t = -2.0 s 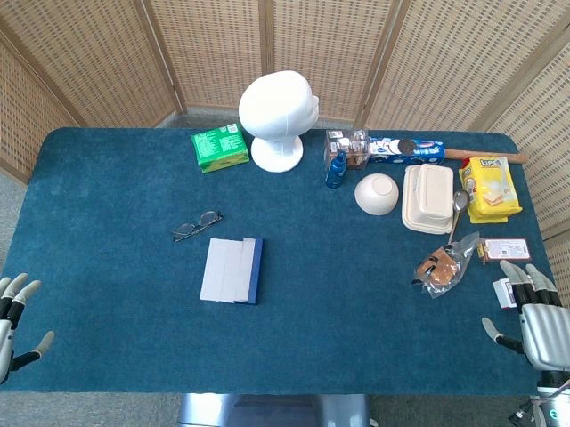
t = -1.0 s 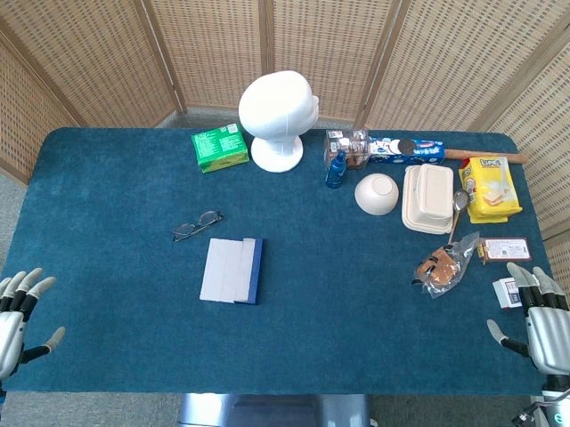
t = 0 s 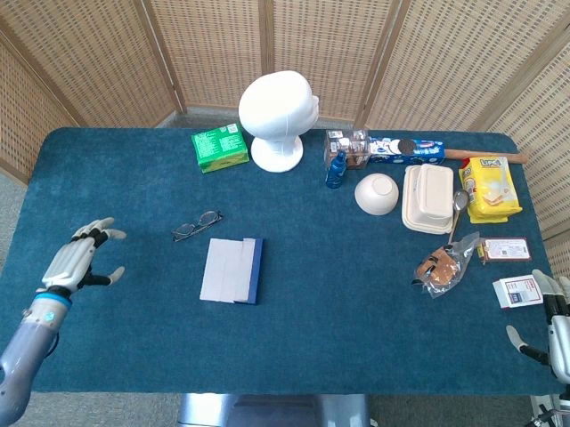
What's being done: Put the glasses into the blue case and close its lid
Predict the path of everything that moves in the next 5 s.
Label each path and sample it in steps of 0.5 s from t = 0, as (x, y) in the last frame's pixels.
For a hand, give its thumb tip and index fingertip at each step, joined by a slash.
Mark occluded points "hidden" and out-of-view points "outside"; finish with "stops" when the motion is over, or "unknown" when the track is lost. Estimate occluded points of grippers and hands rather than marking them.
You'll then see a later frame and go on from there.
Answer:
thin dark-framed glasses: (197, 227) (197, 227) (197, 227) (197, 227) (197, 227) (198, 227) (198, 231) (198, 234) (198, 234) (198, 234) (202, 243)
left robot hand: (123, 268)/(126, 236) (152, 247)/(153, 224) (177, 236)/(178, 215) (189, 235)/(188, 213) (198, 235)/(198, 215) (198, 232)/(200, 220) (199, 233)/(202, 225) (199, 235)/(201, 230) (199, 236)/(200, 231) (199, 235)/(201, 232) (201, 243)/(203, 239)
right robot hand: (508, 326)/(533, 270) (514, 326)/(542, 271) (520, 328)/(550, 273) (528, 332)/(560, 276) (537, 337)/(568, 281) (544, 340)/(568, 285) (546, 342)/(568, 286) stops

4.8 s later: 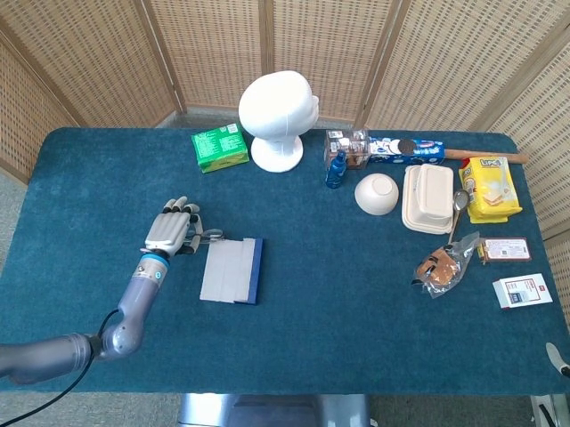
thin dark-framed glasses: (198, 236) (208, 253) (215, 260) (223, 266) (229, 272) (232, 274) (234, 274) (234, 273) (235, 272) (239, 271) (246, 270)
left robot hand: (199, 237)/(201, 234) (204, 252)/(207, 247) (211, 258)/(215, 253) (218, 264)/(223, 259) (225, 271)/(231, 265) (230, 275)/(237, 268) (228, 276)/(238, 267) (220, 272)/(235, 247) (215, 267)/(236, 224) (226, 266)/(247, 220) (238, 264)/(258, 216)
right robot hand: (547, 343)/(568, 288) (548, 344)/(568, 289) (552, 346)/(568, 291) (555, 347)/(568, 292) (556, 348)/(568, 293) (558, 348)/(568, 293) (556, 348)/(568, 293) (553, 347)/(568, 291) (552, 346)/(568, 291) (560, 349)/(568, 294) (564, 352)/(568, 297)

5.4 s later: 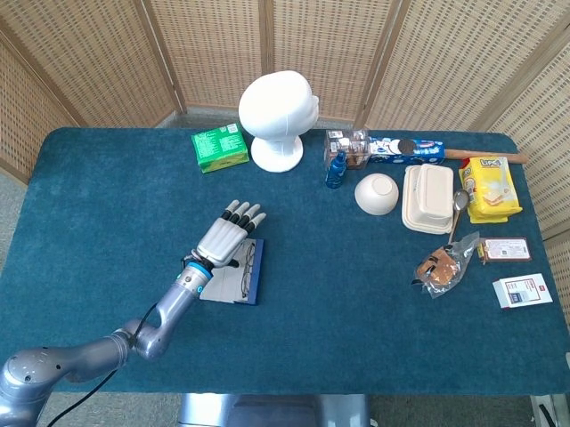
left robot hand: (245, 262)/(265, 214) (249, 267)/(271, 219) (245, 267)/(267, 219) (244, 266)/(264, 218) (244, 267)/(266, 218) (242, 266)/(262, 218) (240, 266)/(259, 219) (241, 273)/(258, 229) (253, 279)/(269, 240) (272, 288)/(288, 255) (277, 294)/(292, 263)

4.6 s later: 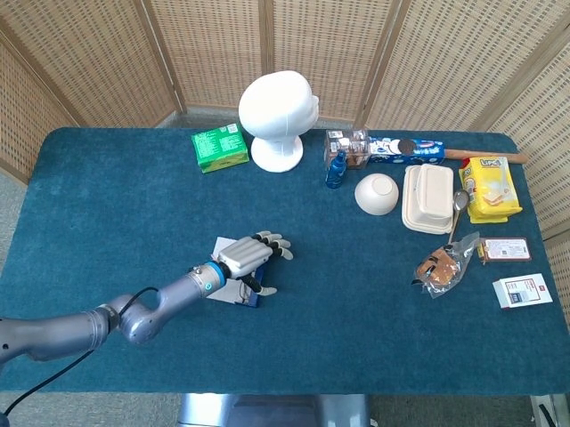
thin dark-framed glasses: (248, 274) (248, 274) (240, 277) (229, 284) (216, 295) (207, 304) (206, 307) (206, 307) (207, 313) (209, 320) (211, 326)
blue glasses case with grey lining: (236, 271) (236, 271) (227, 278) (216, 292) (204, 307) (198, 319) (197, 321) (197, 321) (200, 328) (204, 337) (208, 343)
left robot hand: (276, 290)/(292, 258) (277, 294)/(292, 264) (257, 291)/(271, 261) (235, 295)/(248, 265) (213, 306)/(226, 275) (198, 318)/(210, 286) (187, 315)/(199, 279) (180, 316)/(190, 280) (179, 326)/(191, 290) (182, 341)/(195, 303) (182, 350)/(197, 312)
right robot hand: outside outside outside (566, 356)/(568, 301) (563, 355)/(568, 300) (557, 354)/(568, 298) (551, 351)/(568, 294) stops

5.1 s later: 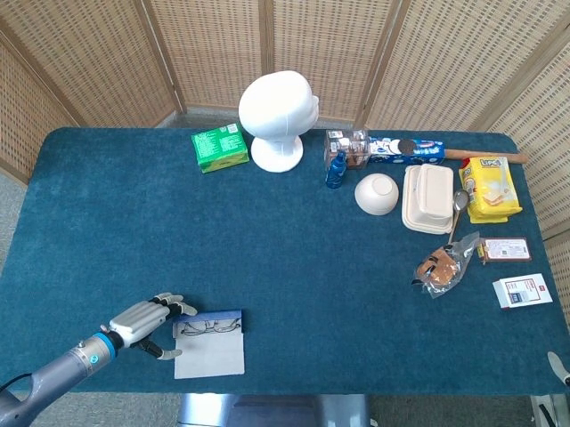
thin dark-framed glasses: (211, 327) (213, 330) (213, 330) (210, 335) (207, 341) (205, 345) (204, 346) stops
blue glasses case with grey lining: (208, 344) (210, 347) (210, 347) (208, 352) (205, 357) (203, 361) (202, 363) (202, 365) stops
left robot hand: (182, 352)/(197, 313) (189, 342)/(203, 302) (203, 345)/(218, 306) (204, 354)/(221, 315) (200, 364)/(218, 323) (198, 371)/(216, 328) (189, 371)/(206, 328) (183, 375)/(201, 331) (183, 379)/(200, 334) (180, 363)/(195, 315) (166, 366)/(177, 314)
right robot hand: (549, 352)/(568, 295) (552, 355)/(568, 298) (558, 358)/(568, 301) (557, 357)/(568, 300) (554, 357)/(568, 300) (554, 357)/(568, 300) (554, 357)/(568, 300) (553, 356)/(568, 299) (554, 356)/(568, 299) (550, 354)/(568, 297) (530, 347)/(564, 289)

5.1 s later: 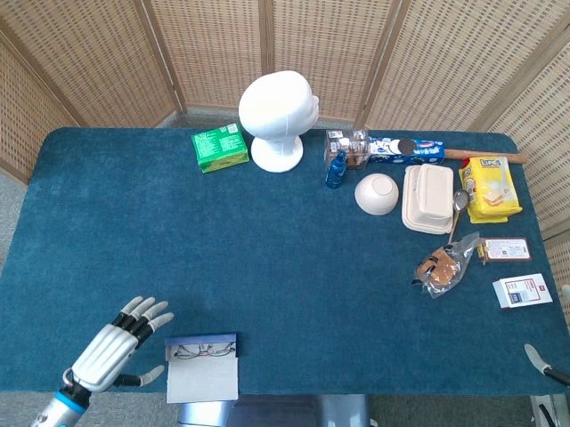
left robot hand: (163, 367)/(173, 315) (137, 398)/(157, 345) (130, 404)/(152, 360) (140, 404)/(162, 370) (161, 408)/(182, 376) (170, 406)/(187, 380) (180, 403)/(199, 373) (190, 401)/(211, 378) (196, 403)/(216, 386) (199, 397)/(218, 380) (198, 391)/(213, 375)
right robot hand: (525, 345)/(562, 286) (504, 339)/(533, 278) (498, 339)/(523, 276) (502, 342)/(528, 280) (513, 348)/(540, 285) (524, 351)/(556, 287) (529, 352)/(561, 289) (536, 357)/(568, 294) (542, 362)/(568, 301) (551, 367)/(568, 306) (551, 369)/(568, 308)

